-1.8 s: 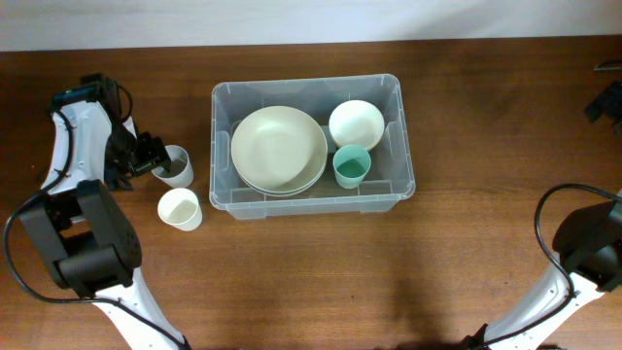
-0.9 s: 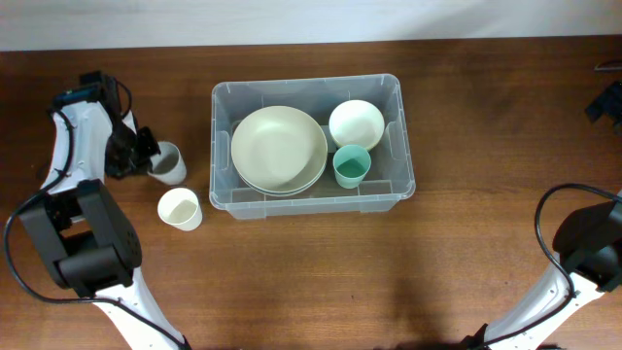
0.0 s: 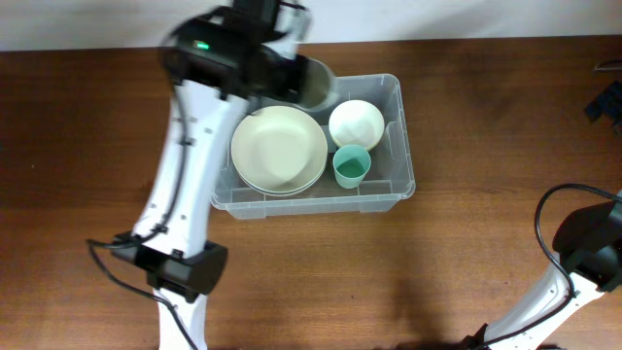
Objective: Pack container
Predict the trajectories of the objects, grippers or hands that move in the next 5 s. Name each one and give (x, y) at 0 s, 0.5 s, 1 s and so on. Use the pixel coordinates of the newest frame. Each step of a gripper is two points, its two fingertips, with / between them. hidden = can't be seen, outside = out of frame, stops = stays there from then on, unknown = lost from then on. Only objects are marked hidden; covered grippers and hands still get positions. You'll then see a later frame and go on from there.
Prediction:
grey translucent cup: (315, 85) (356, 149) (355, 158) stops
cream cup: hidden (180, 209) (180, 209) (180, 209) (180, 209) (180, 209) (180, 209) (180, 209) (180, 209) (181, 197) (187, 139)
robot's left gripper: (295, 83)/(295, 83) (340, 140)/(340, 140) (342, 148)/(343, 148) (324, 143)/(339, 149) (299, 127)/(343, 143) (158, 117)/(210, 100) (126, 196)/(176, 171) (147, 235)/(192, 208) (141, 229)/(181, 204) (158, 219)/(165, 215) (157, 204)/(157, 204)

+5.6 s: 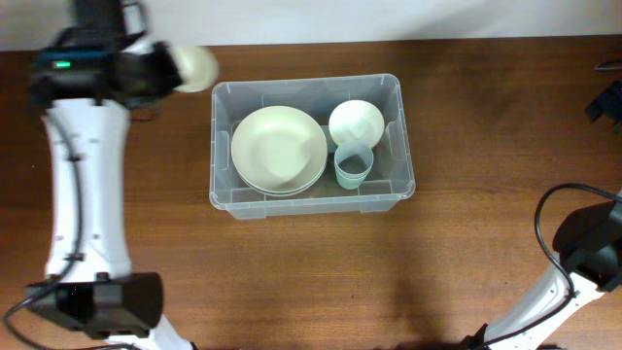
cream cup: (193, 68) (298, 106) (349, 136) (355, 147) (354, 151) (354, 155) stops
robot's left gripper: (176, 78)/(176, 78) (306, 106)/(306, 106) (331, 133)/(331, 133) (335, 142)/(335, 142) (334, 144)/(334, 144) (334, 149)/(334, 149) (309, 141)/(355, 151) (232, 117)/(282, 115) (204, 135)/(254, 128) (207, 122)/(257, 121) (237, 97)/(281, 117)

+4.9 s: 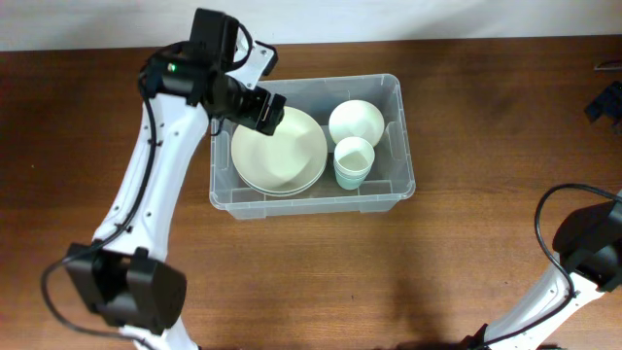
robot's left gripper: (237, 97)/(281, 116) (222, 126)/(267, 151) (177, 172)/(231, 186) (166, 200)/(220, 207) (166, 212)/(219, 217) (163, 220)/(216, 223) stops
robot's right gripper: (594, 121)/outside (594, 122)/outside (594, 122)/outside (594, 122)/outside (594, 122)/outside (594, 122)/outside (594, 122)/outside (594, 122)/outside (594, 122)/outside (594, 122)/outside (589, 78)/outside

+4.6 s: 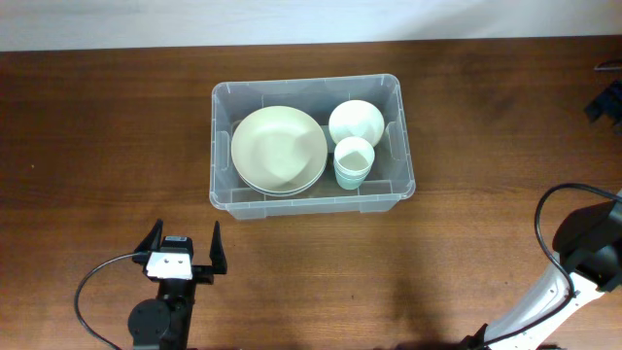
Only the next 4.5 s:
robot's right gripper: (594, 122)/outside (585, 49)/outside (540, 54)/(606, 72) (490, 169)/(556, 171) (452, 203)/(510, 194) (444, 208)/(499, 200) (432, 214)/(483, 207) (428, 217)/(478, 209) stops

